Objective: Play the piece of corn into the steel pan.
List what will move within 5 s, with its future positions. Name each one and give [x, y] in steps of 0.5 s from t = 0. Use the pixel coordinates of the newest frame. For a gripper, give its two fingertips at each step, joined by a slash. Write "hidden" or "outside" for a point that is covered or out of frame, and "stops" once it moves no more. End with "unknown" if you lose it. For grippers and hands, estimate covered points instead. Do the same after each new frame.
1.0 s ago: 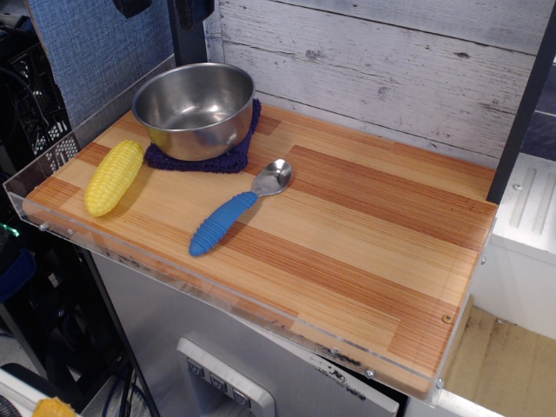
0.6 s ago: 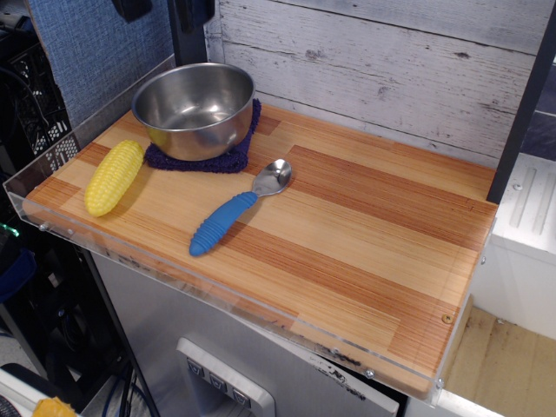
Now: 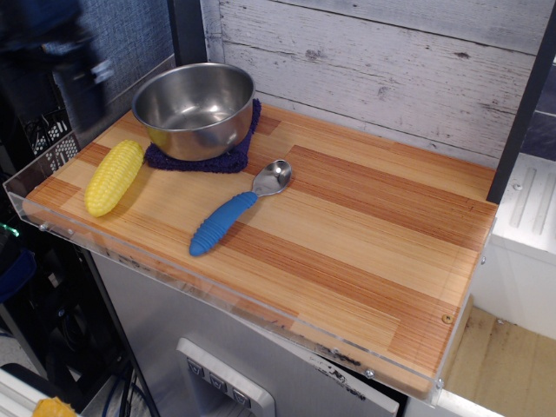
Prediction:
yellow corn cob: [114, 177] [114, 177] [114, 177] [114, 177] [114, 177] [110, 171] [101, 133] [134, 89] [167, 45] [199, 67] [202, 112]
black robot gripper: [33, 114]/[89, 128] [58, 146]/[115, 160] [80, 148]/[130, 163] [74, 158]/[124, 175] [72, 183]/[121, 200] [74, 189]/[118, 204] [73, 159]/[108, 168] [107, 116]/[144, 122] [142, 72]/[181, 76] [171, 91]/[208, 96] [173, 130]/[211, 136]

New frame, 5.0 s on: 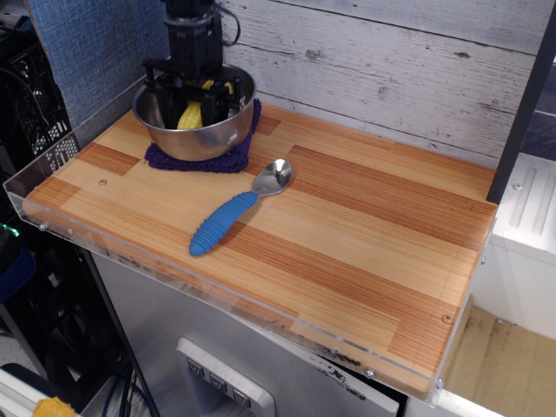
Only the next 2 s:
black robot gripper: [173, 130]/[211, 136] [167, 139]/[219, 146] outside outside outside

